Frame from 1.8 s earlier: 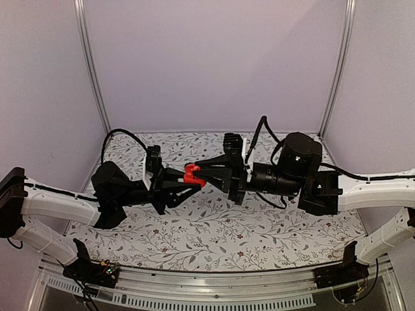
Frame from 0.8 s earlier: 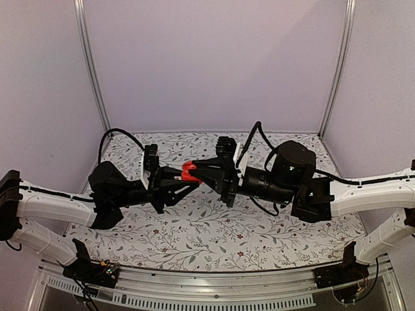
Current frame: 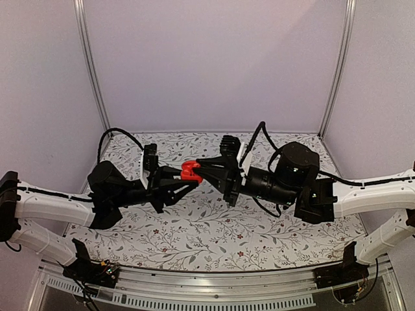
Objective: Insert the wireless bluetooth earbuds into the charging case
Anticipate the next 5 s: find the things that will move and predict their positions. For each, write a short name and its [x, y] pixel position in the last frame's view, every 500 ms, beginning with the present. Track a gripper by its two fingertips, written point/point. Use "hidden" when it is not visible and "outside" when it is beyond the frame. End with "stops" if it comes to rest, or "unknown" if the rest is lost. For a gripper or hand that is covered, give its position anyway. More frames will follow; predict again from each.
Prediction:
red earbud: [195, 166] [192, 165] [190, 162] [190, 162] [193, 164] [195, 165] [196, 168] [196, 170] [196, 169] [198, 166] [209, 199]
robot's right gripper: [194, 168]/[196, 164] [190, 168]/[192, 164] [189, 164]/[191, 160] [188, 165]/[191, 160] [187, 169]/[194, 159] [196, 167]/[212, 140] [194, 180]/[215, 150] [192, 178]/[214, 151] [194, 174]/[216, 148] [197, 169]/[219, 145] [198, 169]/[218, 145]

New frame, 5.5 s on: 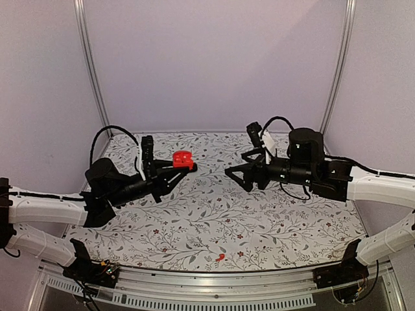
red charging case: [183, 161] [176, 165] [173, 166] [171, 166] [170, 165] [169, 165] [167, 165] [166, 165] [165, 165] stops
red earbud: [220, 257] [220, 257] [220, 257] hidden hidden [219, 250] [222, 248] hidden hidden hidden [224, 244]
robot's left gripper: [186, 165]/[188, 168] [179, 169]/[180, 172] [176, 170]/[178, 173] [174, 170]/[176, 173] [172, 168]/[175, 171] [172, 169]/[174, 172] [170, 170]/[172, 173] [169, 169]/[171, 172] stops
robot's right gripper: [226, 172]/[242, 157] [230, 229]/[238, 220] [228, 265]/[232, 260] [218, 263]/[222, 260] [220, 240]/[224, 237] [219, 254]/[224, 250] [215, 254]/[226, 245] [214, 253]/[227, 241] [217, 252]/[230, 241] [232, 245]/[244, 236] [219, 245]/[226, 233]

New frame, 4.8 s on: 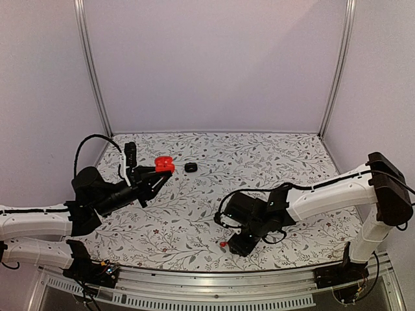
red charging case: [165, 165] [160, 163] [156, 161] [156, 161] [156, 161] [161, 165] [173, 170] [182, 174] [184, 175] [184, 171] [174, 163]
red earbud: [224, 244] hidden hidden hidden hidden hidden [209, 156] [195, 164] [177, 172] [187, 210] [200, 239]
robot's left gripper: [168, 169]/[170, 172] [162, 167]/[164, 169] [160, 166]/[162, 168] [160, 166]/[162, 168] [159, 166]/[162, 168] [161, 167]/[164, 170] [178, 173]/[178, 177] [187, 180]/[187, 184] [189, 181]/[189, 186] [188, 175]/[188, 179] [178, 164]/[180, 167]
robot's right gripper: [232, 251]/[241, 240] [222, 250]/[226, 238] [223, 249]/[227, 240] [223, 249]/[225, 241] [222, 246]/[223, 242] [216, 209]/[217, 206] [210, 148]/[212, 144] [193, 172]/[193, 168] [189, 178]/[189, 174] [190, 181]/[190, 176] [206, 195]/[208, 187]

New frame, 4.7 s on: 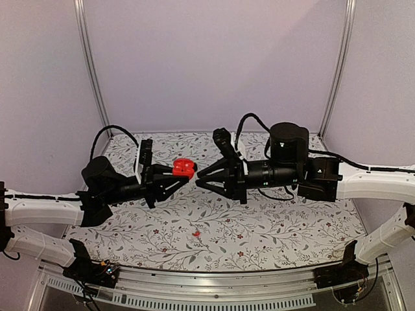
red charging case: [184, 169] [166, 157] [155, 156] [150, 155] stops
red earbud: [196, 234] [202, 244] [202, 244] hidden hidden hidden hidden [203, 243] hidden hidden hidden
robot's left gripper: [187, 173]/[187, 177] [169, 161]/[171, 164] [158, 159]/[160, 161] [153, 159]/[155, 161] stops
robot's right gripper: [197, 182]/[198, 176] [206, 216]/[209, 207] [196, 242]/[199, 232] [199, 247]/[202, 238] [199, 248]/[202, 240] [201, 245]/[203, 240] [234, 243]/[237, 238] [204, 241]/[209, 232] [196, 246]/[199, 237] [197, 244]/[199, 240] [209, 244]/[210, 241]

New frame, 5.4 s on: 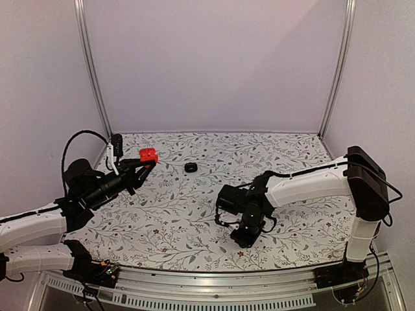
red charging case: [148, 156] [148, 156] [148, 156] [149, 156] [150, 157] [152, 159] [165, 165] [181, 161] [184, 157] stops
red earbud: hidden hidden hidden hidden hidden hidden [213, 152] [204, 144] [193, 148] [187, 150] hidden
robot's left gripper: [152, 160]/[154, 162] [152, 160]/[154, 162] [152, 160]/[154, 162] [152, 160]/[154, 162] [152, 160]/[154, 162] [155, 163]/[157, 165] [167, 168]/[169, 170] [184, 166]/[186, 169] [188, 161]/[189, 164] stops
robot's right gripper: [242, 246]/[245, 243] [243, 247]/[248, 241] [242, 246]/[245, 241] [240, 246]/[243, 241] [240, 244]/[242, 241] [226, 215]/[228, 213] [213, 155]/[216, 153] [203, 139]/[205, 137] [192, 143]/[194, 141] [188, 147]/[190, 145] [185, 147]/[187, 146]

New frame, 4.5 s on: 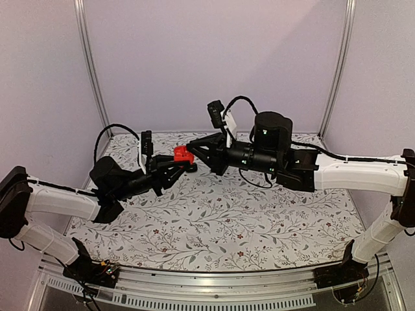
red charging case: [184, 155] [184, 155] [181, 152] [181, 151] [183, 157] [185, 167] [187, 170] [188, 167] [190, 169] stops
red earbud: [187, 150] hidden hidden hidden [189, 159] [190, 167] [192, 170] [193, 169] hidden hidden hidden
robot's left gripper: [188, 160]/[189, 163] [188, 160]/[189, 163] [186, 157]/[188, 160] [186, 156]/[187, 159] [187, 161]/[188, 164] [189, 172]/[188, 177] [192, 175]/[191, 180] [193, 173]/[192, 178] [194, 173]/[194, 178] stops
robot's right gripper: [188, 147]/[190, 145] [185, 147]/[187, 146] [184, 148]/[186, 147] [181, 151]/[189, 146] [194, 127]/[205, 119] [201, 149]/[207, 139] [195, 168]/[197, 159] [193, 178]/[193, 170] [193, 179]/[193, 169] [193, 179]/[193, 171] [192, 182]/[193, 173]

